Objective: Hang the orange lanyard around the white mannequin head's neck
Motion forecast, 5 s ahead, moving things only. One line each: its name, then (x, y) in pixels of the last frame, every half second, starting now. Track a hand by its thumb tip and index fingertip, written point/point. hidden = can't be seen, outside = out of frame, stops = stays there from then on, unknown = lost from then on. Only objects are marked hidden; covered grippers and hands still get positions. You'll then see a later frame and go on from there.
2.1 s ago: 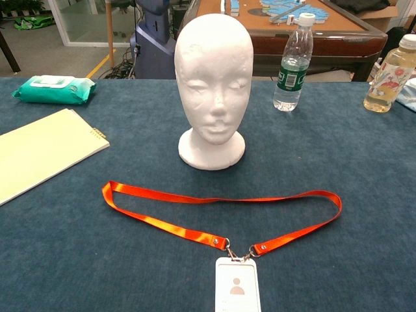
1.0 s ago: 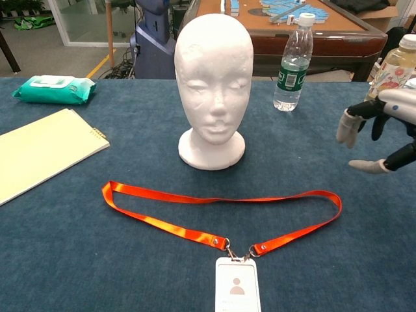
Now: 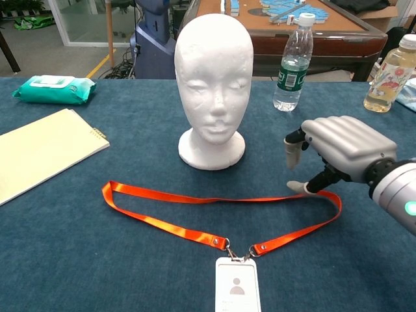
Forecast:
left robot hand: outside outside outside outside outside outside outside (0, 162)/(2, 126) (14, 170)/(40, 130) (47, 183)/(72, 143) (71, 184)/(96, 140)
right robot hand: (288, 184)/(292, 167) (274, 189)/(278, 173) (279, 203)/(283, 186) (279, 203)/(283, 186) (278, 200)/(282, 187) (275, 195)/(281, 188) (273, 190)/(280, 186) (273, 184)/(281, 181) (275, 180)/(282, 177) stops

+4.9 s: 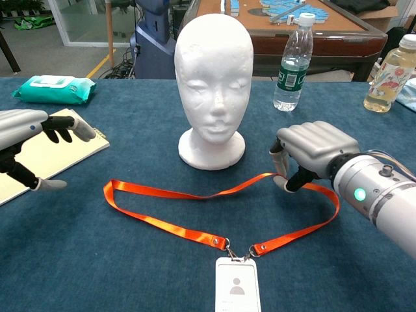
left robot hand: (66, 185)/(93, 136) (88, 185)/(109, 150) (104, 189)/(124, 156) (110, 196)/(129, 166) (116, 196)/(129, 172) (121, 198)/(132, 174) (122, 195)/(130, 175) (125, 192)/(128, 179) (125, 189)/(125, 181) (125, 185)/(122, 182) (120, 180)/(118, 176)
right robot hand: (275, 177)/(283, 175) (268, 180)/(275, 178) (257, 183)/(265, 179) (257, 179)/(265, 176) (259, 180)/(266, 177) (260, 181)/(267, 178) (259, 185)/(267, 182) (259, 183)/(267, 181) (260, 183)/(268, 181) (262, 183)/(270, 180) (262, 178)/(269, 176)

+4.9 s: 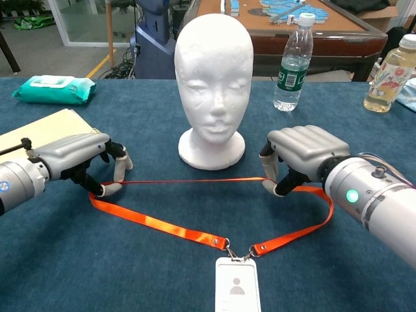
orange lanyard with white badge: (216, 242) (213, 233) (208, 213) (195, 186) (191, 155) (206, 118) (216, 114) (221, 102) (223, 102) (225, 103) (228, 114)
left robot hand: (121, 185)/(118, 181) (118, 160)/(114, 155) (111, 105)/(107, 100) (105, 38)/(100, 32) (119, 2)/(114, 0) (136, 0)/(133, 0) (144, 0)/(141, 0) outside (148, 3)/(147, 1) (151, 11)/(149, 5) (147, 31)/(153, 1)
right robot hand: (264, 182)/(271, 179) (254, 163)/(262, 160) (242, 125)/(251, 122) (243, 62)/(255, 59) (256, 5)/(265, 0) outside outside outside outside outside (291, 10)/(289, 0)

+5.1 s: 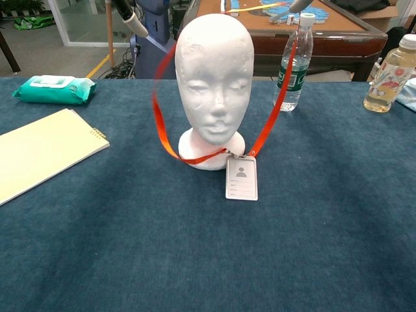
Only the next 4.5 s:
orange lanyard with white badge: (229, 117) (234, 127) (233, 131) (228, 154) stops
left robot hand: (146, 35)/(153, 0) (142, 34)/(149, 0) (138, 40)/(143, 0) (134, 25)/(138, 0) (105, 16)/(106, 0) (57, 24)/(54, 0) (20, 33)/(13, 0) outside outside outside
right robot hand: (291, 10)/(289, 0) (292, 6)/(290, 0) (283, 39)/(290, 19) (274, 31)/(278, 0) (295, 19)/(301, 0) (324, 14)/(332, 0) outside outside outside outside

